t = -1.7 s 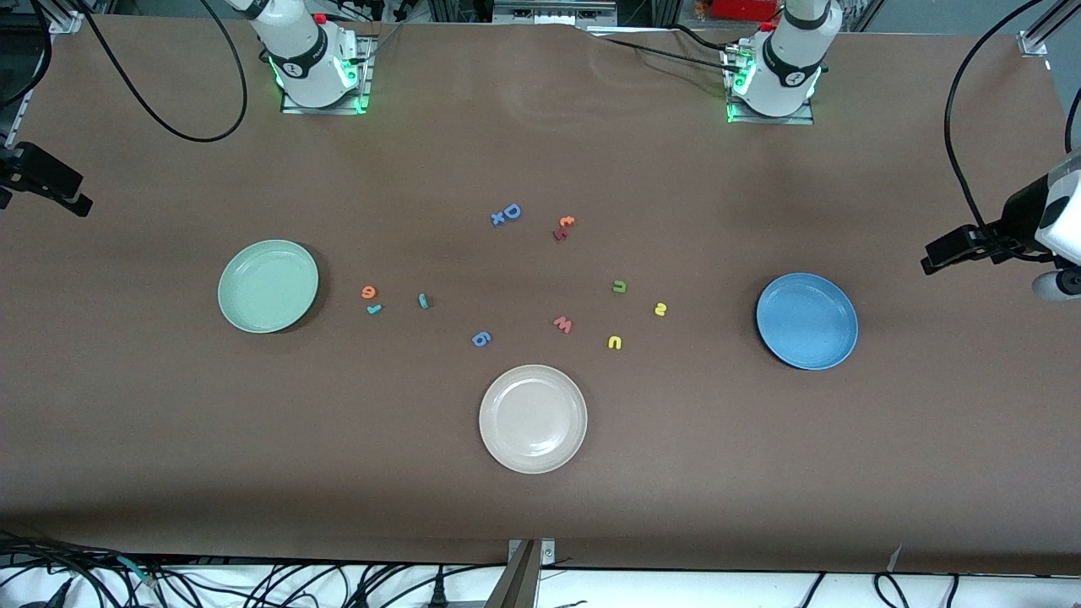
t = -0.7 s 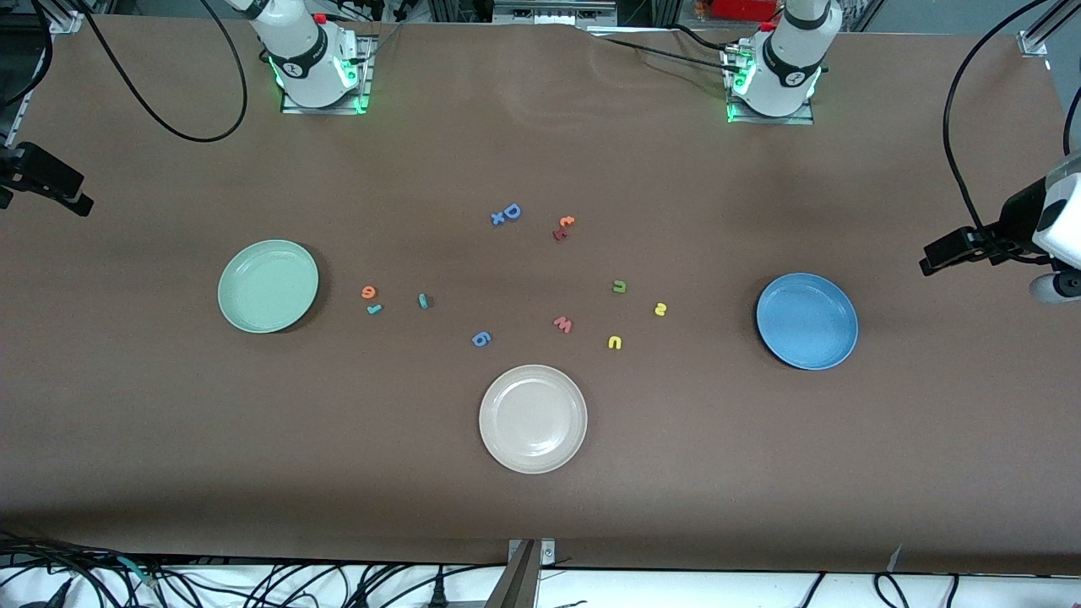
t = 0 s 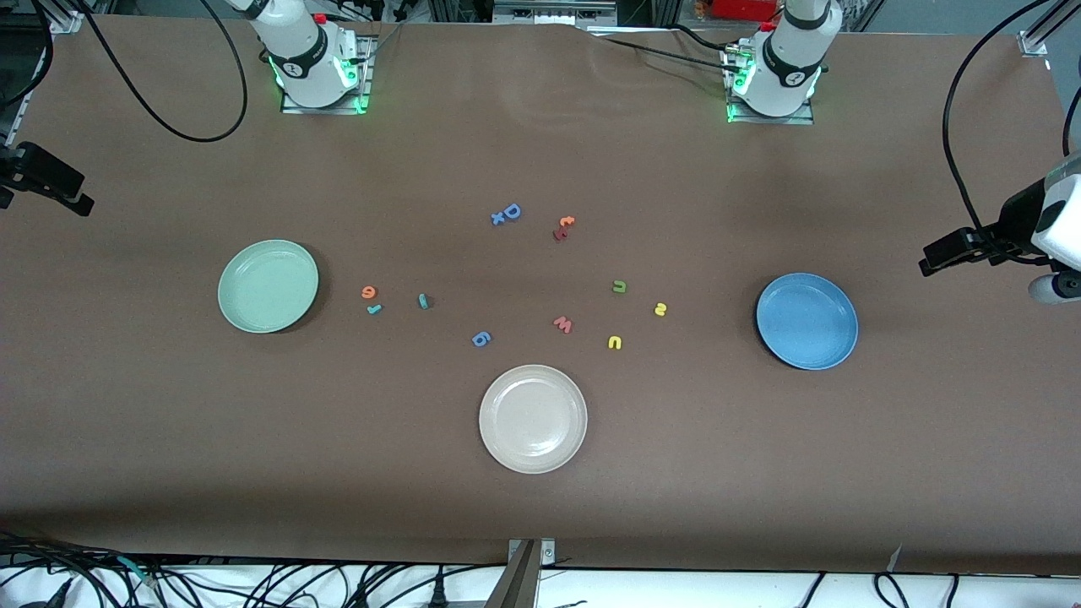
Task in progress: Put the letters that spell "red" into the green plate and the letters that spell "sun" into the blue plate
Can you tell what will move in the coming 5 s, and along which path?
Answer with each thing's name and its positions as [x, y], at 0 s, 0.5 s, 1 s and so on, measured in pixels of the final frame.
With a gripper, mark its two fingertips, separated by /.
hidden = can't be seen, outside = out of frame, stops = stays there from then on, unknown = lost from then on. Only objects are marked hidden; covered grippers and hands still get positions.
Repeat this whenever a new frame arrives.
robot's right gripper: [12, 202]/[86, 209] [12, 202]/[87, 209] [12, 202]/[87, 209] [14, 202]/[89, 209] [17, 202]/[92, 209] [20, 201]/[94, 208] [21, 200]/[95, 207] [22, 200]/[95, 207] [21, 200]/[95, 207] [21, 200]/[95, 207] [43, 201]/[113, 212]

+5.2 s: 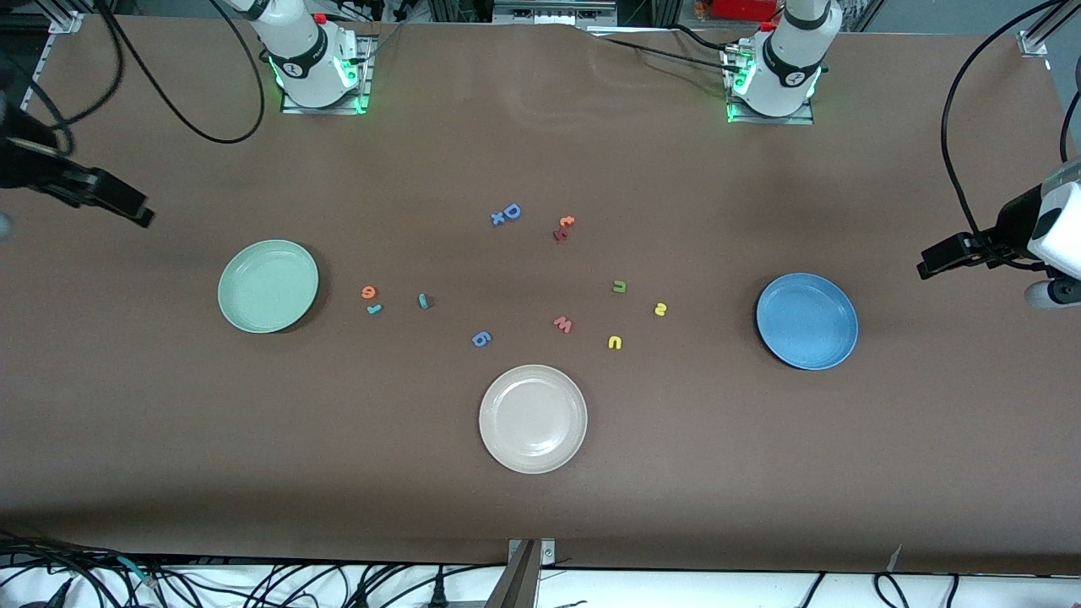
robot's left gripper: [922, 273]/[983, 264] [903, 281]/[963, 272] [847, 295]/[904, 291] [775, 327]/[828, 328] [709, 330]/[758, 331] [667, 325]/[712, 328] [645, 313]/[687, 317] [642, 303]/[683, 308] stops
robot's right gripper: [91, 203]/[152, 221] [269, 248]/[313, 280] [346, 275]/[387, 298] [378, 277]/[420, 291] [387, 296]/[427, 303] [396, 297]/[436, 303] [401, 301]/[434, 304] [406, 303]/[431, 305] [416, 305]/[420, 305] [363, 305]/[368, 306] [251, 277]/[256, 277]

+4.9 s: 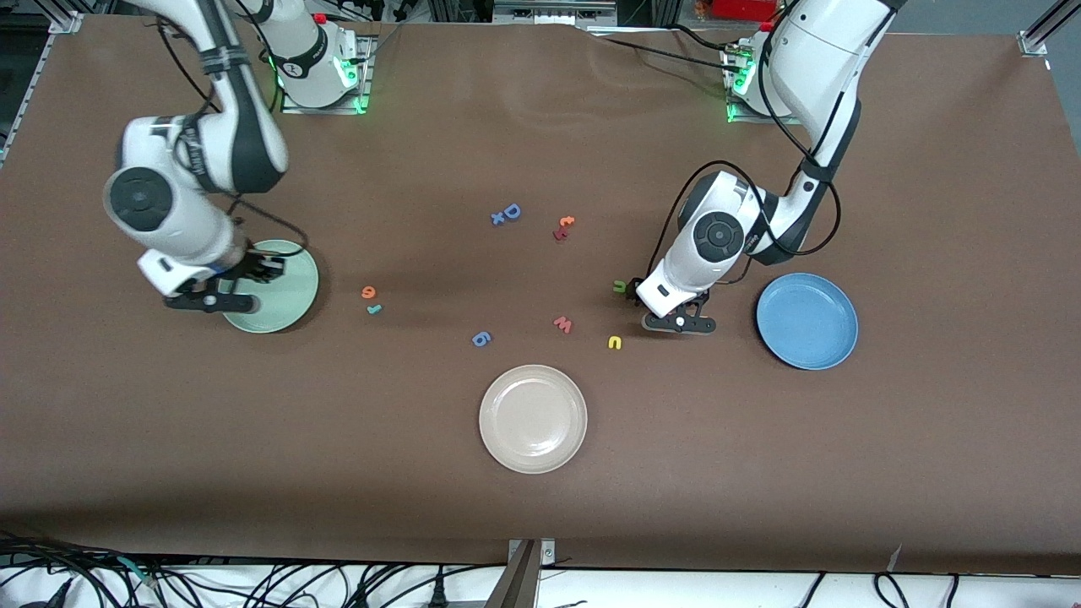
robot's left gripper: [636, 302]/[676, 306] [637, 304]/[675, 307] [643, 306]/[671, 309] [647, 307]/[668, 309] [649, 308]/[666, 309] [651, 308]/[665, 309] [653, 309]/[664, 309] [660, 315]/[672, 315] [693, 333]/[705, 332] [766, 344]/[778, 341] [811, 332]/[823, 328]
robot's right gripper: [262, 279]/[267, 279] [223, 274]/[228, 274] [219, 276]/[244, 276] [248, 279]/[288, 281] [310, 283]/[349, 291] [337, 290]/[374, 299] [345, 290]/[378, 299] [354, 294]/[371, 299] [357, 296]/[368, 299] [294, 278]/[307, 281] [261, 272]/[277, 274]

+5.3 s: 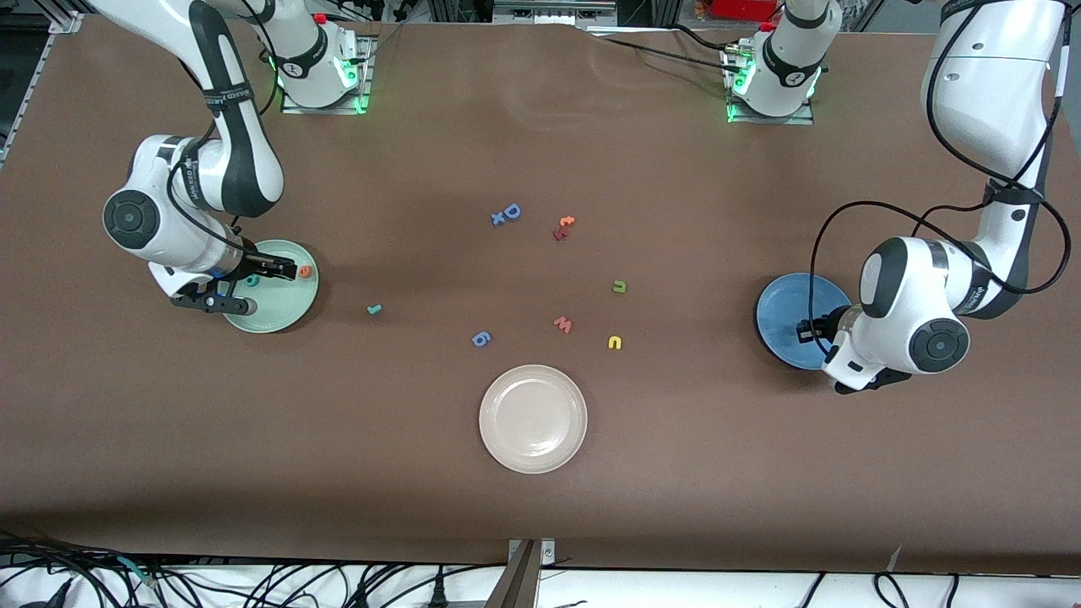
robot's left gripper: [804, 325]/[821, 320] [779, 332]/[825, 321] [705, 325]/[751, 314] [642, 308]/[688, 305] [613, 291]/[657, 291] [605, 282]/[648, 282] [606, 284]/[648, 284] [603, 283]/[642, 283] [608, 285]/[635, 284] stops
robot's right gripper: [254, 271]/[289, 276] [310, 291]/[351, 302] [342, 310]/[378, 325] [359, 308]/[392, 326] [365, 312]/[387, 324] [371, 314]/[384, 321] [372, 311]/[391, 321] [375, 311]/[392, 320] [381, 312]/[388, 315] [380, 309]/[387, 312] [343, 287]/[351, 291]

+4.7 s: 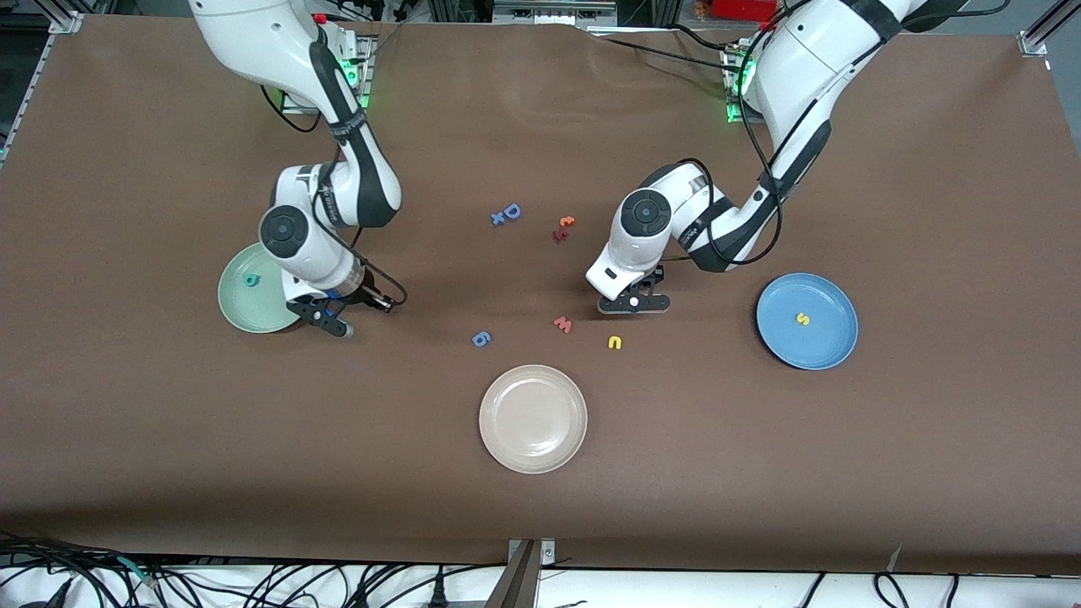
robot's left gripper: [611, 289]/[630, 288] [612, 290]/[627, 289] [613, 290]/[625, 289] [626, 298]/[639, 297] [658, 315]/[671, 313] [721, 333]/[735, 331] [771, 325]/[785, 322] [787, 323]/[816, 316] [725, 319]/[771, 309] [648, 323]/[693, 314] [628, 326]/[673, 322]
robot's right gripper: [374, 303]/[381, 307] [323, 277]/[331, 281] [252, 267]/[260, 270] [244, 264]/[256, 267] [223, 256]/[266, 268] [189, 242]/[239, 254] [109, 214]/[171, 225] [80, 210]/[146, 223] [64, 206]/[131, 222] [32, 185]/[99, 202] [35, 183]/[101, 200]

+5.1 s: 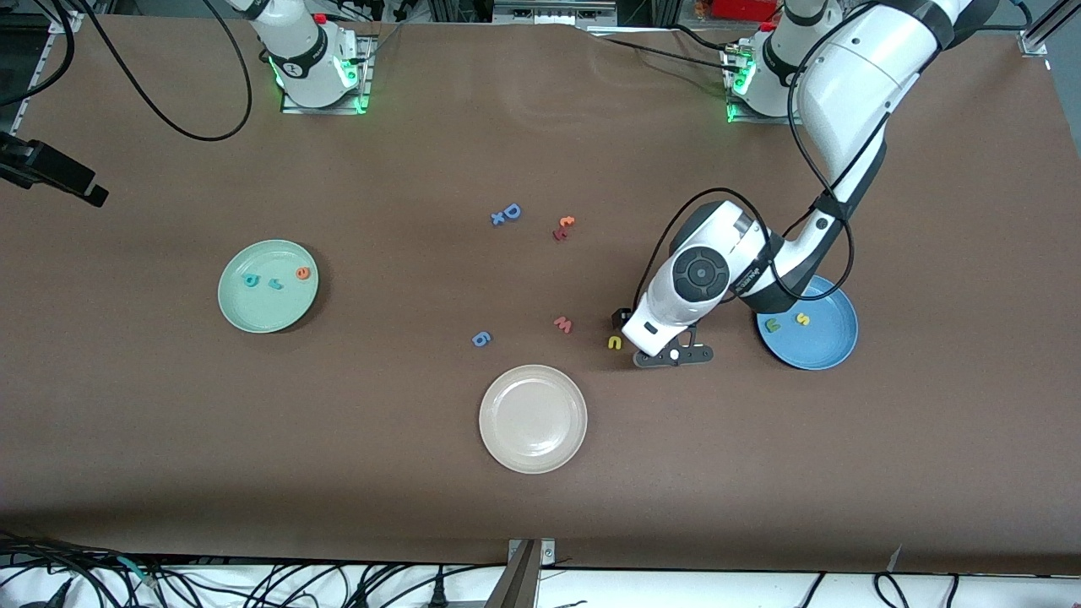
robot's left gripper: [626, 326]/[671, 323] [621, 329]/[666, 333] [604, 332]/[647, 339] [603, 336]/[645, 343] [602, 336]/[643, 343] [597, 338]/[636, 345] [600, 338]/[622, 341] [604, 340]/[617, 341] [608, 342]/[620, 344] [644, 346]/[657, 346] [719, 348]/[733, 346]
robot's right gripper: [35, 182]/[101, 199] [19, 174]/[84, 192] stops

